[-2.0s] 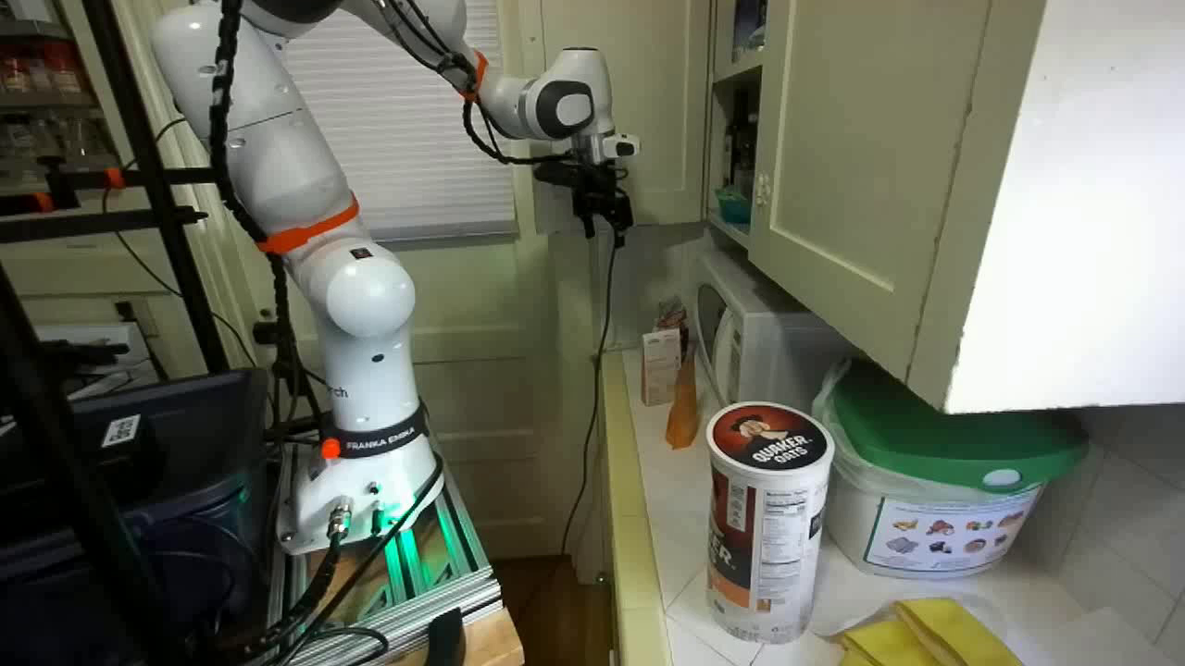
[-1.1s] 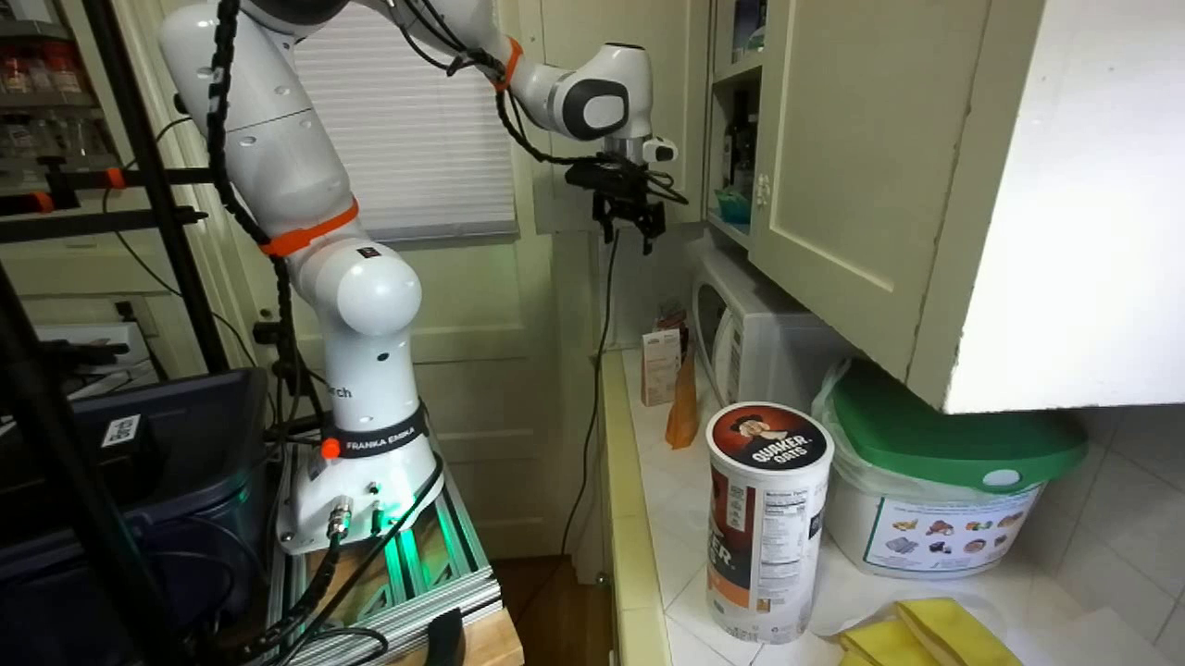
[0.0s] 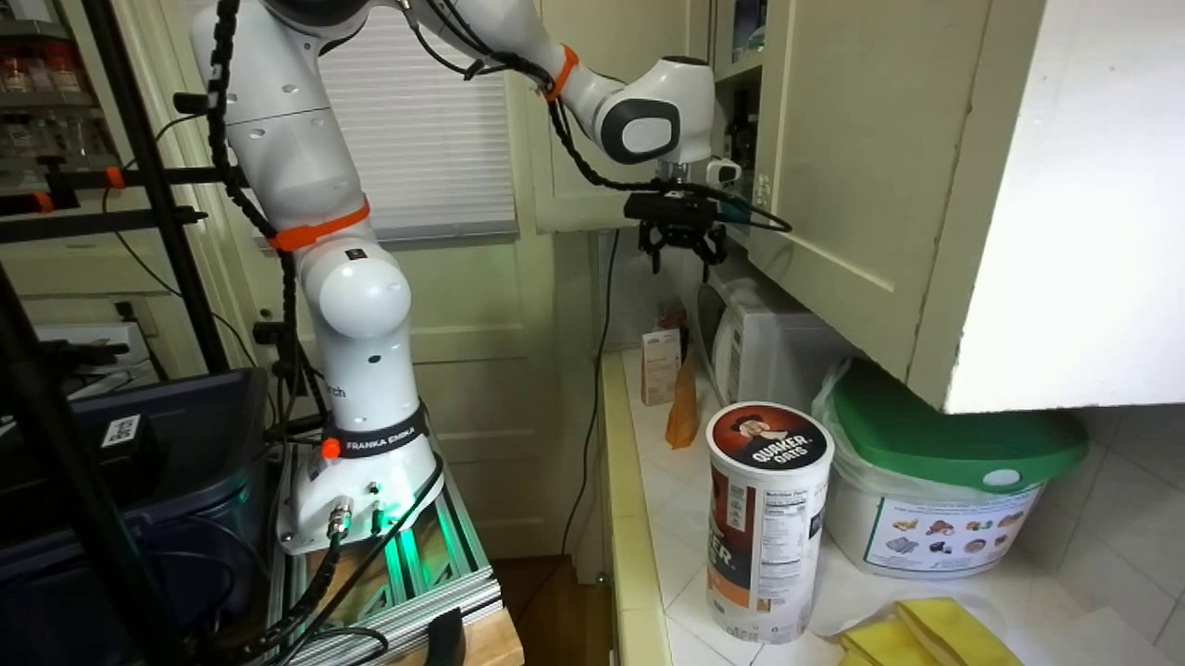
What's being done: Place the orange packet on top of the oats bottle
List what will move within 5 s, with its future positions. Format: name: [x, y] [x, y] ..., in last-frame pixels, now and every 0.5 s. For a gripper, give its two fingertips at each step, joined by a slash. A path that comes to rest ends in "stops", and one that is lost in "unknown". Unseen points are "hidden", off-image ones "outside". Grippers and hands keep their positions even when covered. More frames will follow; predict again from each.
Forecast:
orange packet: [683, 400] [683, 400] [683, 400] [683, 400] [683, 400] [674, 409] [680, 375] [695, 319] [717, 273] [759, 273] [800, 326]
gripper: [704, 282]/[658, 274] [704, 327]/[657, 316] [699, 362]/[659, 348] [690, 376]/[668, 369] [681, 378]/[680, 377] [673, 383]/[671, 382] [656, 365]/[655, 365] [669, 291]/[669, 291] [681, 229]/[681, 228] [728, 215]/[729, 213] [774, 272]/[774, 271]

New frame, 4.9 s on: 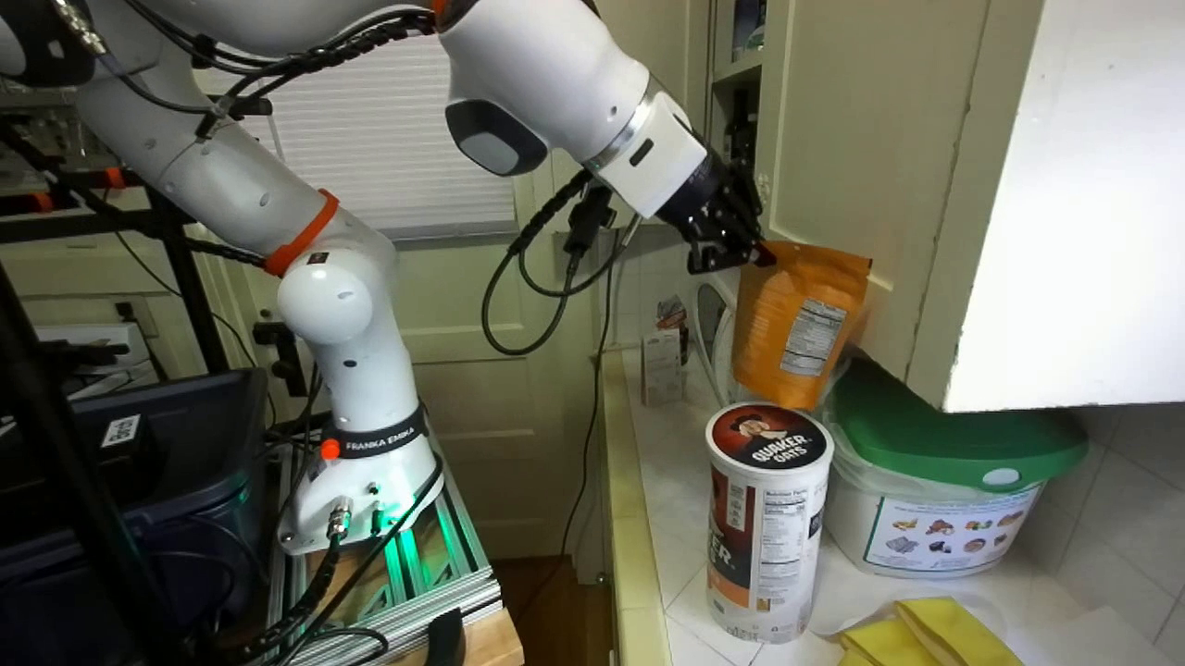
orange packet: [798, 324] [815, 338] [832, 351] [842, 362] [823, 361] [807, 360] [807, 357] [809, 360] [807, 361] [801, 362] [792, 365]
gripper: [768, 264]/[769, 263] [802, 300]/[803, 299] [814, 303]/[815, 301] [804, 294]/[805, 292] [783, 293]/[784, 292] [777, 294]/[777, 292] [776, 291]/[777, 290] [772, 303]/[773, 301] [771, 304]/[773, 298] [770, 277]/[775, 237] [736, 237]/[719, 195]

